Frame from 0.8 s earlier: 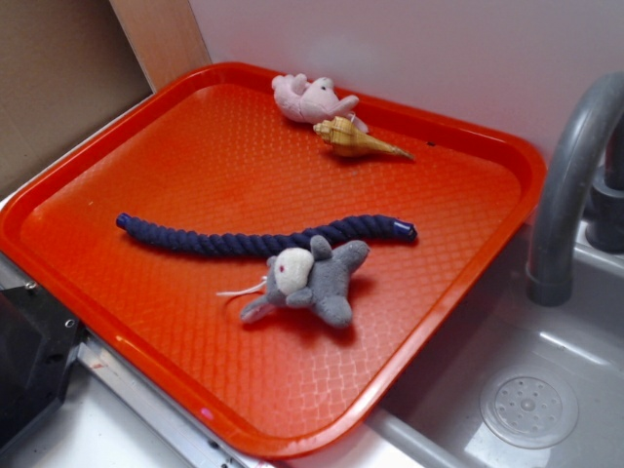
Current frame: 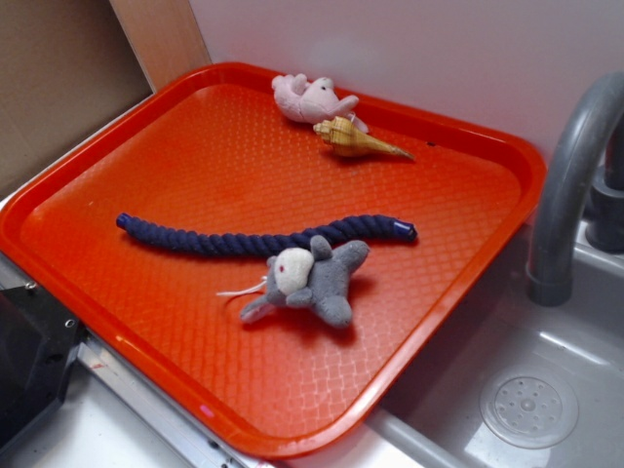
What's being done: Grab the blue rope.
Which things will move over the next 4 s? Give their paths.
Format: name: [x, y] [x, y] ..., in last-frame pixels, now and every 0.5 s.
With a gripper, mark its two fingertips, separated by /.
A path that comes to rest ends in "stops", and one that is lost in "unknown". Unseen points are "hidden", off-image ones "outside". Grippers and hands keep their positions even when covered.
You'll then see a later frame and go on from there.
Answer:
blue rope: [266, 245] [266, 245] [266, 245] [266, 245] [266, 245] [267, 244] [269, 239] [258, 242] [192, 120]
robot's right gripper: outside [86, 5]/[69, 61] [198, 57]/[163, 109] [237, 122]/[201, 172] [252, 177]/[209, 229] [254, 217]/[211, 271] [254, 228]/[227, 265] [246, 231]/[231, 253] [173, 104]/[173, 124]

